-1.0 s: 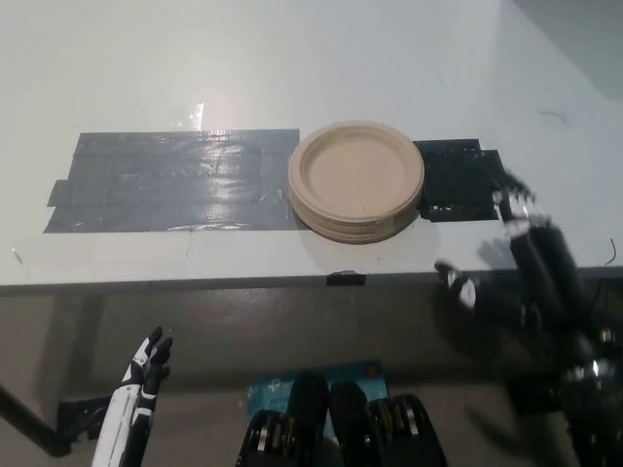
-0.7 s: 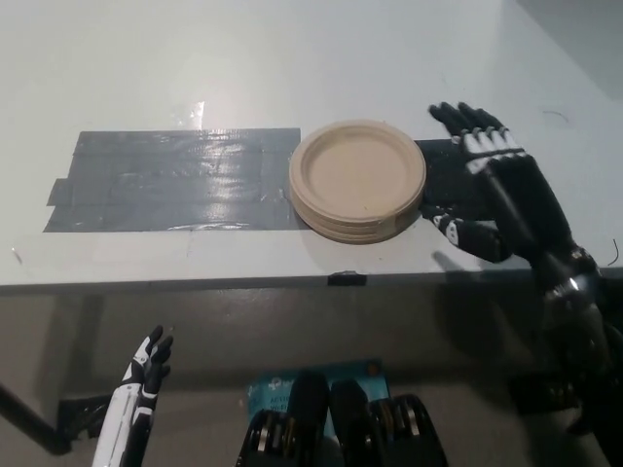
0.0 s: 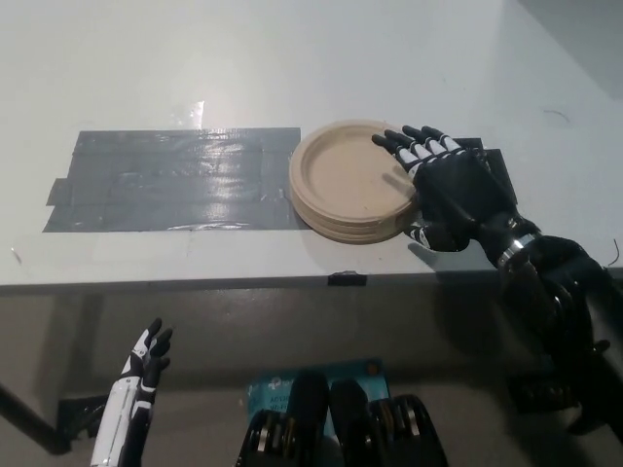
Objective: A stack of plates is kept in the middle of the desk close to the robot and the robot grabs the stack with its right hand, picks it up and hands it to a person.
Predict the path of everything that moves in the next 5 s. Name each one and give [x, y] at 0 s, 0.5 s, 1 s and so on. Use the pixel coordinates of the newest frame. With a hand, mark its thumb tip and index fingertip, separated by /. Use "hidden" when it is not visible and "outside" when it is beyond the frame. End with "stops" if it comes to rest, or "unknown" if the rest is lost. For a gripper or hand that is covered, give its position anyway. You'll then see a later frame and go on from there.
stack of beige plates: [357, 182] [357, 182] [353, 180] [342, 169] [349, 157] [359, 146] [355, 83] [343, 58] [330, 0] hidden hidden
left robot hand: [165, 343]/[159, 318] [165, 338]/[159, 314] [166, 333]/[160, 308] [168, 324]/[161, 300] stops
right robot hand: [405, 230]/[372, 138] [410, 245]/[379, 165] [396, 234]/[361, 165] [376, 223]/[340, 165] [366, 211]/[343, 161] [349, 198]/[341, 147] [349, 152]/[344, 89] [328, 120]/[324, 62] [322, 117]/[312, 23] [314, 187]/[312, 75] [393, 342]/[402, 210]

